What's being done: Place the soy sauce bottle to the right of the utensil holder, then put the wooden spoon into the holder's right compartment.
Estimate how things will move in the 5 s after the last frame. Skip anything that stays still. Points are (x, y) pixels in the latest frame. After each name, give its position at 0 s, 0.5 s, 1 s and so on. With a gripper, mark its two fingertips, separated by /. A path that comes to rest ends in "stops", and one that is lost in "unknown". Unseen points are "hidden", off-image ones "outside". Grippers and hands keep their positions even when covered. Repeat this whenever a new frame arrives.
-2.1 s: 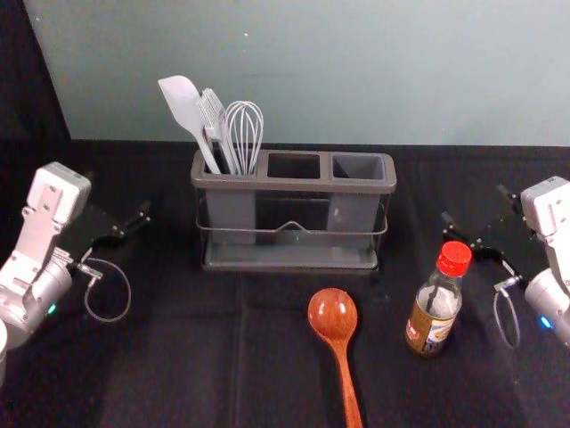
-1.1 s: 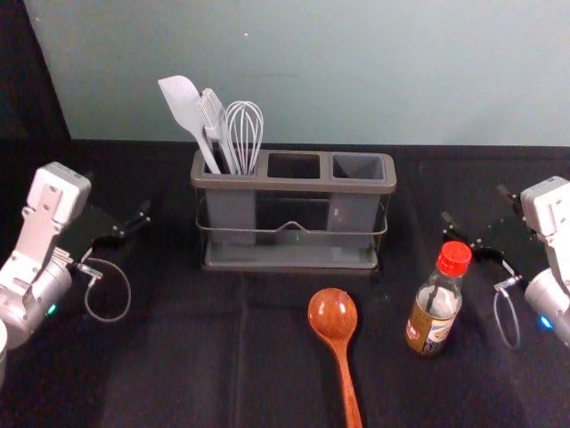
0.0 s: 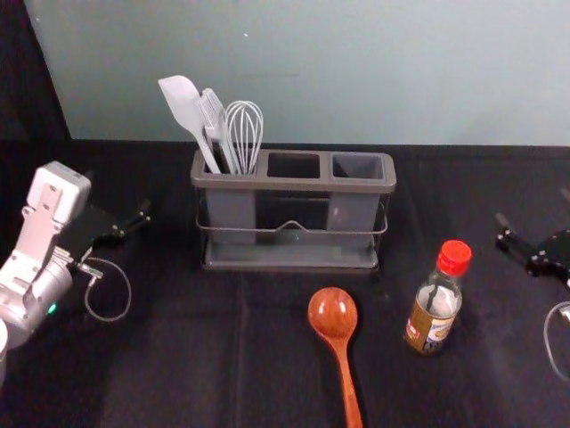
soy sauce bottle with red cap: (436, 303) (436, 303) (436, 303) (436, 303) (436, 303) (440, 289) (445, 265) (447, 239) (431, 226) (414, 215) (410, 215)
robot's right gripper: (497, 222)/(559, 197) (491, 226)/(549, 198) (447, 262)/(496, 225) (418, 273)/(466, 237) (415, 267)/(463, 233) (423, 260)/(457, 237) (437, 246)/(456, 233) (440, 193)/(458, 180) (423, 176)/(439, 163) (407, 172)/(423, 160) (405, 167)/(422, 156)

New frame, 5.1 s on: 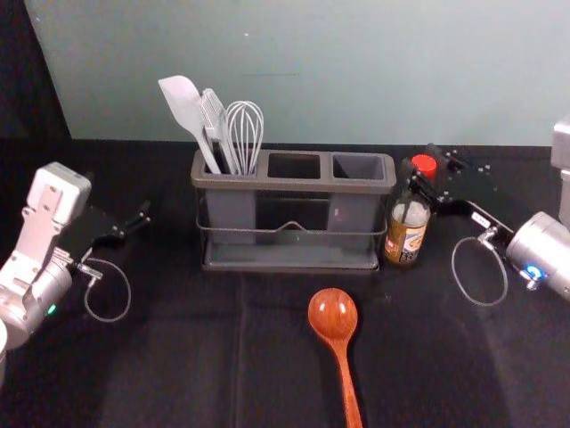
robot's right gripper: (405, 165)/(425, 153) (412, 158)/(454, 131) (384, 239)/(427, 195) (357, 327)/(395, 282) (355, 332)/(393, 287) (357, 334)/(394, 290) (353, 357)/(394, 314) (329, 356)/(372, 317) (314, 333)/(360, 300) (309, 328)/(356, 298) (307, 328)/(355, 299)

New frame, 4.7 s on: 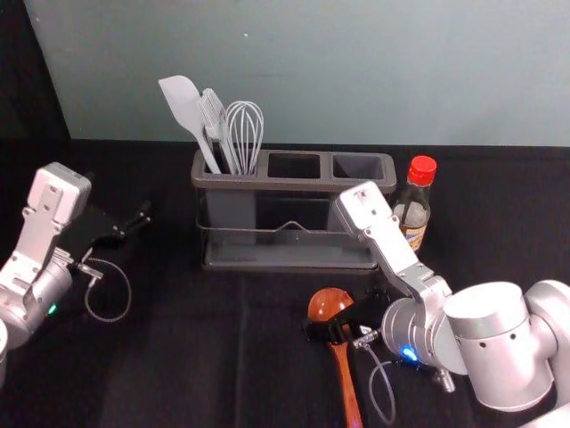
wooden spoon: (339, 351) (339, 351) (339, 351) (339, 351) (341, 351) (367, 350) (400, 327) (412, 249) (407, 233) (407, 221) (406, 182)
robot's right gripper: (308, 328)/(356, 299) (305, 327)/(353, 300) (303, 328)/(351, 300) (303, 328)/(351, 301) (309, 324)/(349, 301) (318, 325)/(356, 292) (355, 314)/(386, 270) (367, 221)/(406, 176) (360, 196)/(403, 153) (360, 194)/(403, 151) (376, 141)/(428, 98)

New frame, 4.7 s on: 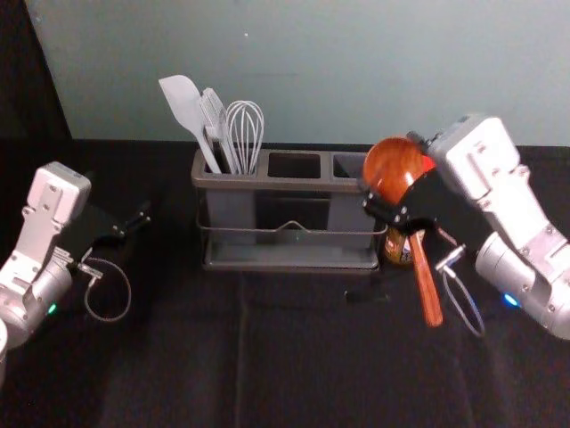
wooden spoon: (408, 218) (404, 158) (401, 98) (375, 63) (357, 59) (348, 68) (350, 89) (351, 111) (350, 132) (348, 150) (344, 161)
robot's right gripper: (364, 185)/(409, 143) (378, 117)/(431, 72) (359, 66)/(413, 20) (333, 31)/outside (314, 32)/outside (302, 36)/outside (306, 50)/(352, 5) (313, 74)/(359, 33) (307, 90)/(351, 49) (316, 115)/(361, 77) (319, 123)/(369, 82)

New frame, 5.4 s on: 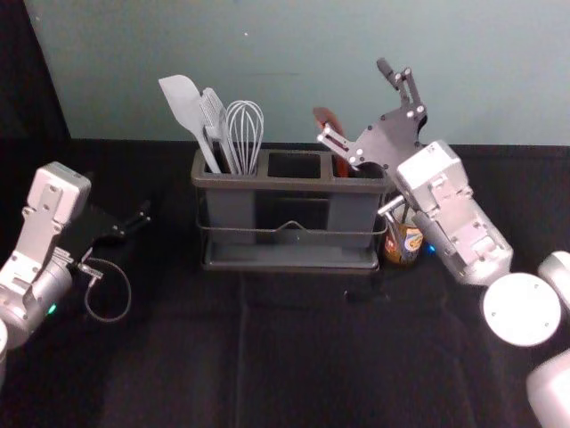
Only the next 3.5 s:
robot's right gripper: (321, 112)/(379, 67) (375, 137)/(439, 93) (467, 191)/(528, 154) (458, 214)/(507, 178) (439, 181)/(488, 153) (441, 180)/(493, 158) stops

